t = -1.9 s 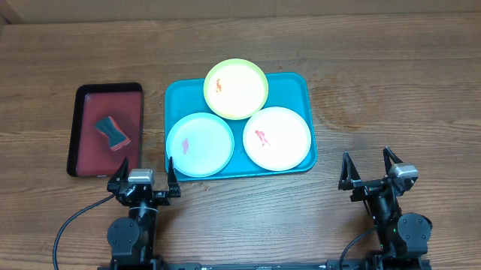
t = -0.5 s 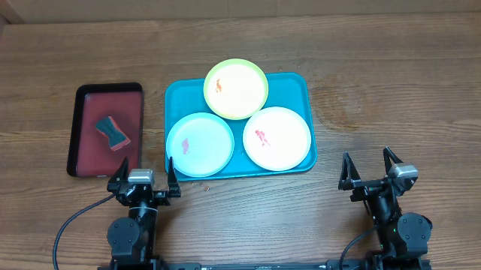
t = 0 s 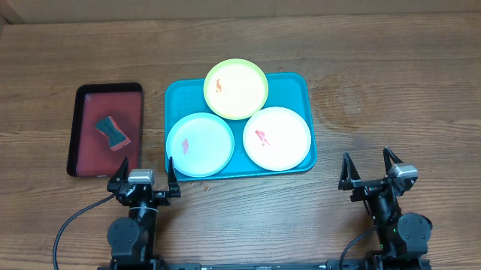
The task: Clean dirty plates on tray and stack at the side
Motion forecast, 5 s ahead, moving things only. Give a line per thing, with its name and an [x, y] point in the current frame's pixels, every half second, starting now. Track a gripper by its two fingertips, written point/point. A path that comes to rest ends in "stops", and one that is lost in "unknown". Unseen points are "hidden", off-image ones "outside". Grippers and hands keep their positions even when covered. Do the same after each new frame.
robot's left gripper: [128, 159]/[169, 158] [151, 147]/[185, 157] [119, 141]/[158, 141] [110, 113]/[153, 100] [85, 109]/[122, 84] [84, 136]/[114, 111] [104, 146]/[129, 126] [120, 145]/[124, 142] [100, 147]/[129, 128] [100, 131]/[111, 123] [90, 144]/[119, 126]

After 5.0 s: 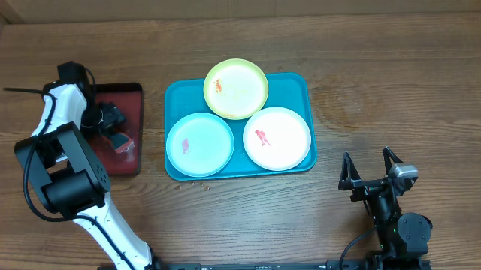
green and pink sponge: [117, 138] [116, 138] [117, 139] [115, 136] [109, 131] [103, 127] [100, 116] [106, 118] [120, 113] [170, 125] [199, 143]
robot's left gripper: [90, 144]/[119, 126] [117, 139]/[118, 138] [112, 155]/[133, 140] [105, 147]/[133, 128] [113, 141]/[113, 141] [90, 110]/[90, 110] [107, 132]/[107, 132] [92, 101]/[93, 100] [104, 100]/[104, 100] [183, 131]/[183, 131] [199, 143]/[201, 143]

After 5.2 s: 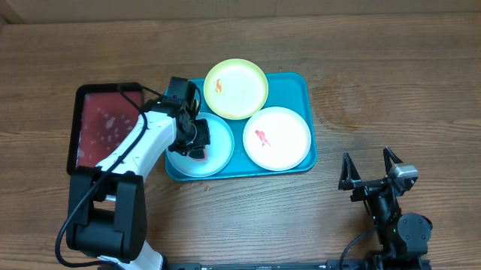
robot's left gripper: [197, 144]/[202, 143] [182, 138]/[204, 132] [127, 122]/[164, 107] [125, 128]/[161, 112] [128, 128]/[163, 112] [128, 130]/[163, 114] [129, 131]/[165, 114] [130, 132]/[165, 116] [136, 131]/[166, 117] [158, 136]/[181, 128] [184, 152]/[201, 145]
robot's right gripper: [346, 153]/[384, 149] [346, 153]/[384, 149] [345, 153]/[384, 149] [329, 169]/[355, 147] [369, 157]/[406, 136] [316, 93]/[340, 84] [237, 122]/[260, 118] [220, 134]/[241, 130] [221, 134]/[236, 131] [225, 141]/[240, 138] [231, 142]/[238, 141]

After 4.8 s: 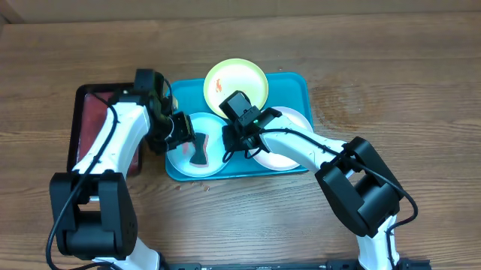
green and pink sponge: [198, 149] [198, 149] [198, 150] [185, 148] [188, 141] [204, 134] [200, 138] [196, 142] [200, 146] [177, 144] [138, 138]
robot's left gripper: [176, 146]/[195, 138] [192, 148]/[208, 144] [193, 149]/[201, 147] [182, 151]/[182, 151] [185, 133]/[186, 133] [202, 131]/[202, 131] [174, 136]/[174, 136] [185, 141]/[186, 141] [202, 147]/[203, 147] [157, 145]/[157, 145] [129, 116]/[130, 115]
robot's right gripper: [230, 142]/[239, 141] [230, 142]/[238, 141] [230, 142]/[238, 141] [230, 143]/[238, 141] [230, 141]/[237, 140] [230, 141]/[236, 140] [230, 141]/[236, 140] [228, 141]/[235, 140] [228, 141]/[235, 140] [226, 141]/[233, 140] [227, 135]/[228, 135]

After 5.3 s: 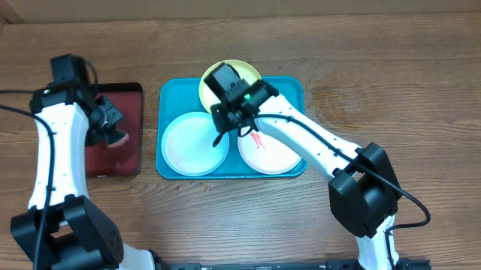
light blue plate: [195, 144] [195, 144] [195, 144] [195, 144] [196, 144] [197, 140] [203, 126] [201, 107] [200, 115] [257, 92] [322, 88]
yellow plate: [231, 91] [231, 91] [231, 91] [231, 89] [230, 80] stops
robot's left gripper: [109, 129]/[109, 129] [108, 129]/[108, 129] [113, 140]/[117, 136] [84, 133]/[113, 109] [84, 130]/[113, 105] [84, 130]/[113, 105] [79, 127]/[109, 102] [74, 127]/[103, 102] [64, 132]/[92, 104] stops
robot's right gripper: [228, 118]/[228, 118] [220, 119]/[235, 115] [219, 122]/[235, 117] [212, 119]/[232, 112] [223, 130]/[231, 127] [228, 127]/[228, 127] [229, 105]/[229, 105] [213, 91]/[213, 91] [207, 96]/[208, 96] [275, 74]/[275, 74] [368, 99]/[368, 99]

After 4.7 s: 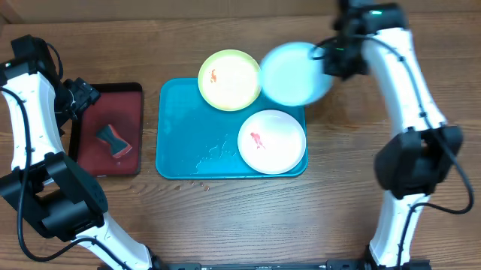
light blue plate: [295, 73] [340, 97] [349, 102] stops
yellow plate: [230, 80] [230, 80] [230, 80] [230, 80] [230, 80] [230, 80] [227, 83] [212, 99] [201, 118] [196, 140] [195, 144]
robot's left gripper: [65, 132]/[92, 105] [65, 132]/[92, 104] [67, 131]/[94, 104] [68, 131]/[95, 103] [68, 131]/[95, 104] [69, 132]/[96, 104] [70, 131]/[97, 104] [70, 131]/[97, 104] [85, 135]/[112, 107] [101, 147]/[126, 125] [100, 151]/[122, 130]
robot's right gripper: [331, 75]/[331, 75] [377, 112]/[377, 112] [369, 90]/[389, 102] [278, 58]/[299, 68] [242, 91]/[259, 103] [239, 97]/[252, 108] [232, 107]/[242, 115] [235, 109]/[237, 110] [238, 126]/[239, 125] [226, 135]/[228, 134] [219, 132]/[227, 129]

